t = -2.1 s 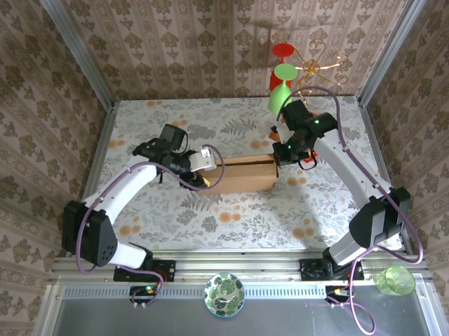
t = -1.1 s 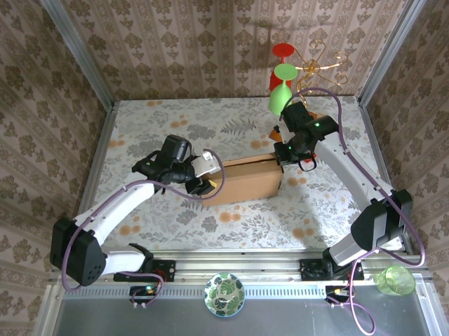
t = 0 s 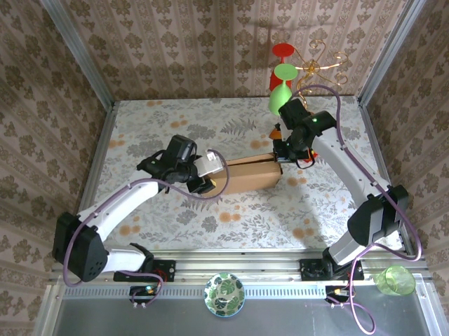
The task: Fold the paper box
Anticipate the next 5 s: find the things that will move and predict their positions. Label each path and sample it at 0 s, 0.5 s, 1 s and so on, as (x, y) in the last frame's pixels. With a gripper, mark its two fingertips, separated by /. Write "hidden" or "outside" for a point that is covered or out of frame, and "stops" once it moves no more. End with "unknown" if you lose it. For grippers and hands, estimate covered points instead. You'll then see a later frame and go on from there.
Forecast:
robot's left gripper: (208, 168)/(213, 183) (207, 165)/(213, 179) (206, 163)/(212, 176) (206, 163)/(212, 176) (203, 161)/(212, 175) (196, 155)/(209, 168) (183, 156)/(195, 164) (183, 161)/(193, 167) (184, 161)/(197, 166) (189, 166)/(200, 172) (186, 163)/(197, 168)

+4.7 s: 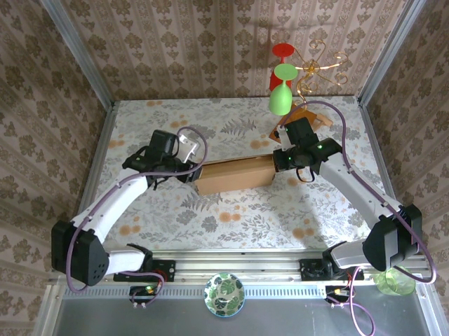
robot's left gripper: (190, 166)/(199, 171) (183, 160)/(194, 163) (183, 164)/(193, 167) (187, 162)/(191, 163) (192, 161)/(193, 161) (194, 161)/(194, 161) (195, 160)/(196, 160) (195, 165)/(196, 165) (196, 166)/(196, 166) stops
robot's right gripper: (276, 161)/(277, 161) (276, 160)/(276, 160) (276, 160)/(276, 160) (276, 160)/(276, 160) (276, 160)/(276, 160) (277, 160)/(277, 160) (277, 160)/(278, 160) (278, 160)/(278, 159) (277, 160)/(278, 160) (277, 162)/(278, 161) (273, 168)/(284, 169)

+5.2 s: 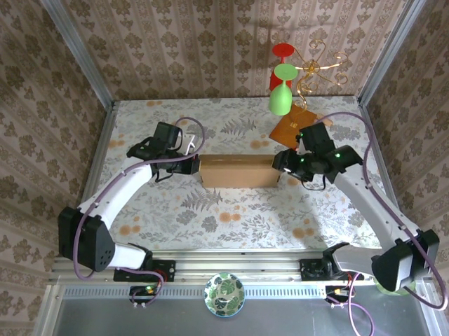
brown cardboard box: (240, 171) (241, 170) (241, 169) (240, 165) (240, 165) (240, 165) (240, 169) (241, 182) (241, 187) stops
robot's left gripper: (198, 167)/(199, 167) (198, 166)/(199, 166) (199, 165)/(199, 165) (189, 163)/(198, 160) (193, 158)/(202, 153) (198, 157)/(201, 155) (198, 162)/(201, 160) (195, 184)/(199, 182) (156, 159)/(175, 147) (122, 179)/(148, 173) (132, 163)/(156, 162)
robot's right gripper: (276, 165)/(288, 171) (281, 154)/(285, 170) (282, 156)/(284, 166) (282, 157)/(284, 164) (282, 157)/(283, 164) (281, 157)/(283, 163) (281, 160)/(284, 166) (288, 185)/(294, 191) (310, 153)/(333, 168) (311, 169)/(336, 173) (301, 157)/(325, 158)

